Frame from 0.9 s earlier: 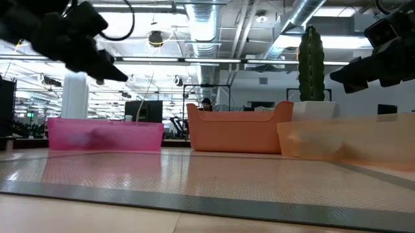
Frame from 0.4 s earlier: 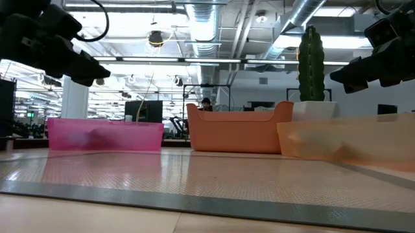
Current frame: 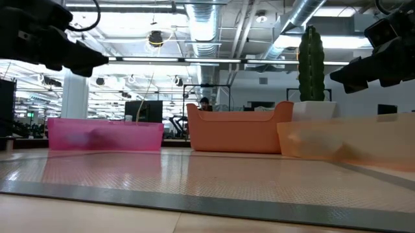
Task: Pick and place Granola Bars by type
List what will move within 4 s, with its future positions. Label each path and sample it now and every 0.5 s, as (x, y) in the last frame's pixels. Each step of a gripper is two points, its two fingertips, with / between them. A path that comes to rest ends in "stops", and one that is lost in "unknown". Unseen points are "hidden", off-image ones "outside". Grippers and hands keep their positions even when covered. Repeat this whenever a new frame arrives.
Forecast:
robot's left gripper: (108, 62)/(102, 58) (105, 56)/(98, 54) (102, 54)/(96, 51) stops

